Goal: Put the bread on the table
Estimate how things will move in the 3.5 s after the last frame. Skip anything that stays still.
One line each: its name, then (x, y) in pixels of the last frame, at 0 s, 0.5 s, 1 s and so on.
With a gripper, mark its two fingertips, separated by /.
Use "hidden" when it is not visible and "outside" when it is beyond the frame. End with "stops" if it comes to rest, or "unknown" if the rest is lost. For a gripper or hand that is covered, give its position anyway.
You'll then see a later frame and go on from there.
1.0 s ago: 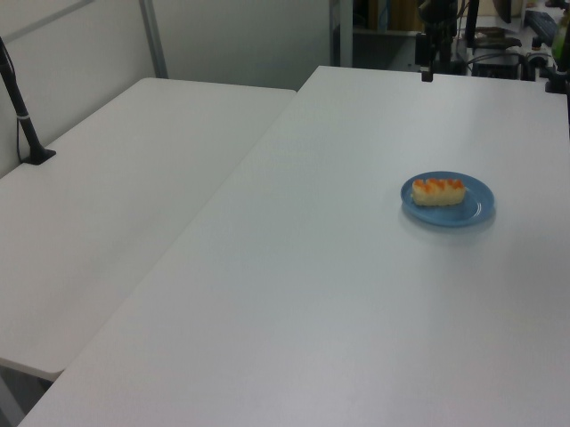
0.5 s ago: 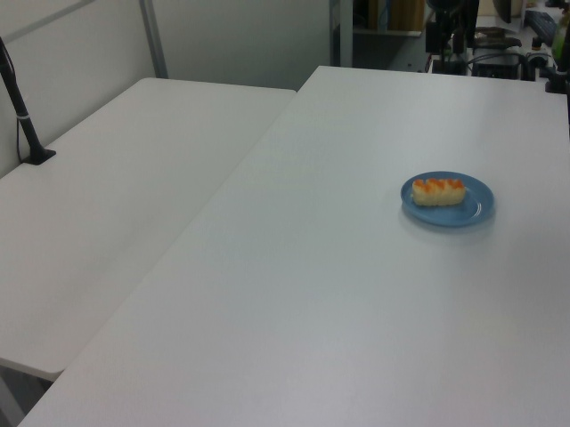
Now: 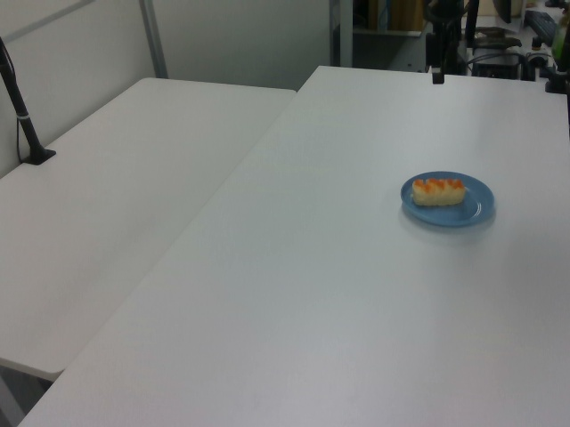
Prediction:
golden bread roll: (438, 192) (438, 192) (438, 192) (438, 189) (439, 165) (453, 101) (452, 122) (450, 131)
gripper: (452, 67)/(439, 84) (441, 114)/(435, 132) (439, 161)/(438, 183) (436, 187)/(434, 206) (438, 162)/(437, 169) (452, 100)/(450, 107) (452, 121)/(449, 132) (449, 99)/(438, 119)

